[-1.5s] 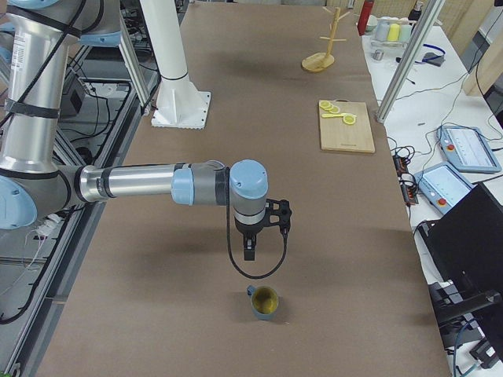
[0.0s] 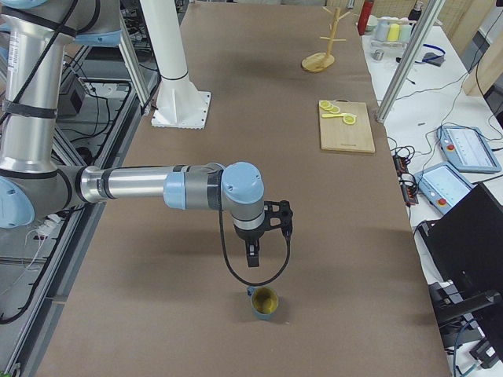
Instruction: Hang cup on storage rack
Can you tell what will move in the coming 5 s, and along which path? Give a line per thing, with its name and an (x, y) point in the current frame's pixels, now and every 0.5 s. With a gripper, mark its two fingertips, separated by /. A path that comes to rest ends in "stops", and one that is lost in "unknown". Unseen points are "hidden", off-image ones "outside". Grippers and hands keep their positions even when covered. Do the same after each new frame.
blue cup with yellow interior: (264, 302) hidden hidden hidden hidden hidden hidden (266, 304) (275, 300) (288, 280) (298, 245)
robot's right gripper: (254, 232)/(255, 261) (261, 273)/(267, 304) (267, 304)/(274, 336) (265, 307)/(272, 339) (266, 303)/(274, 334) (265, 301)/(274, 330) (266, 307)/(271, 325) (273, 313)/(273, 315) (282, 308)/(283, 309) (294, 291)/(294, 292) (304, 261)/(304, 263)

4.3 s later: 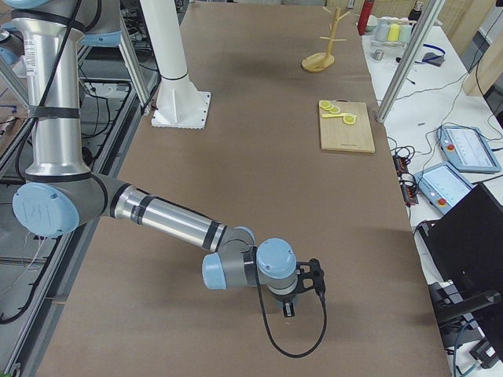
blue cup with yellow interior: (284, 295) (294, 261) (303, 226) (304, 186) (295, 139) (281, 115) (280, 103) (281, 104) stops
robot's right gripper: (288, 300)/(289, 301) (300, 278)/(300, 279) (306, 234)/(306, 235) (299, 190)/(298, 191) (291, 141)/(291, 141) (274, 114)/(273, 115) (271, 102)/(270, 102) (275, 100)/(274, 101) (274, 105)/(273, 105) (284, 100)/(271, 105) (298, 110)/(283, 119)

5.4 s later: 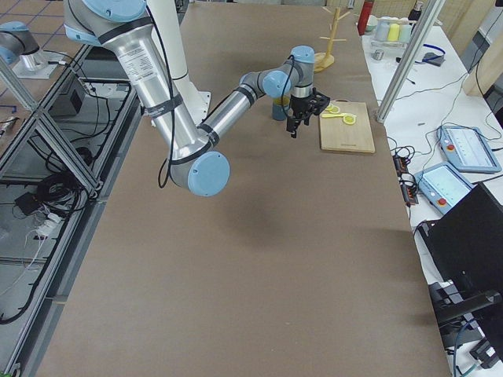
robot's left gripper: outside outside (297, 6)/(288, 9) (293, 23)/(283, 27) (294, 54)/(284, 59) (292, 79)/(281, 83) (291, 93)/(280, 96) (293, 99)/(285, 101) (295, 102)/(287, 104) (293, 103)/(286, 105) (291, 105)/(283, 107)
robot's right gripper: (305, 126)/(294, 138) (307, 161)/(301, 177) (296, 209)/(294, 231) (274, 256)/(272, 284) (261, 268)/(258, 297) (261, 268)/(258, 298) (262, 268)/(259, 297) (264, 267)/(260, 296) (265, 266)/(261, 295) stops

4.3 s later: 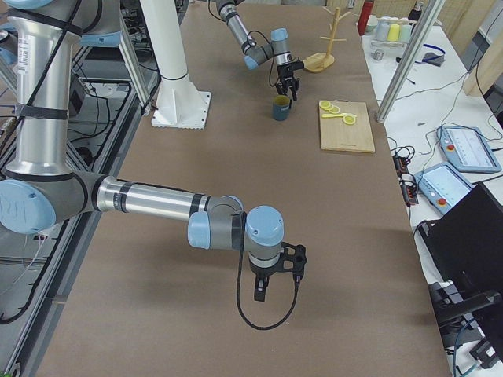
blue cup with yellow interior: (281, 108) (280, 108) (279, 109) (278, 107) (280, 104) (284, 101) (287, 97) (296, 84) (307, 70) (321, 56) (335, 41)
robot's left gripper: (294, 102)/(287, 105) (292, 104)/(285, 106) (290, 105)/(283, 107) (287, 107)/(285, 107) (285, 107)/(285, 107) (287, 104)/(286, 104) (289, 99)/(289, 100) (293, 88)/(293, 88) (300, 78)/(300, 77) (317, 62)/(317, 62) (331, 49)/(331, 48)

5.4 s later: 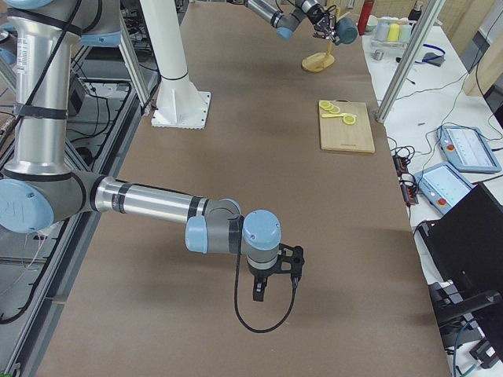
blue cup with yellow interior: (346, 31) (339, 29) (333, 27) stops
robot's left gripper: (333, 44)/(334, 43) (328, 42)/(328, 41) (322, 40)/(322, 39) (320, 39)/(321, 38) (324, 36)/(325, 35) (325, 35)/(326, 34) (325, 36)/(326, 35) (325, 36)/(325, 36) (324, 37)/(324, 36) (323, 36)/(324, 36) (318, 40)/(327, 29)

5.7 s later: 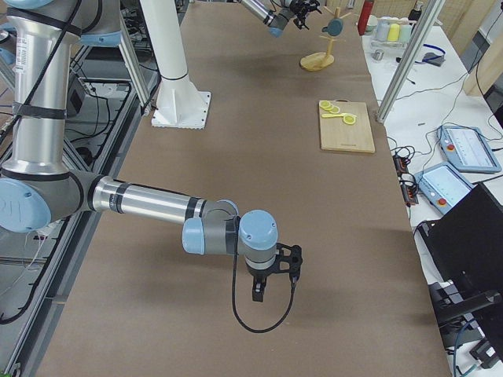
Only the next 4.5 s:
robot's left gripper: (308, 31)/(320, 17) (304, 18)/(315, 2) (301, 18)/(306, 2) (302, 18)/(298, 10) (310, 9)/(303, 9) outside/(307, 5) outside outside outside outside

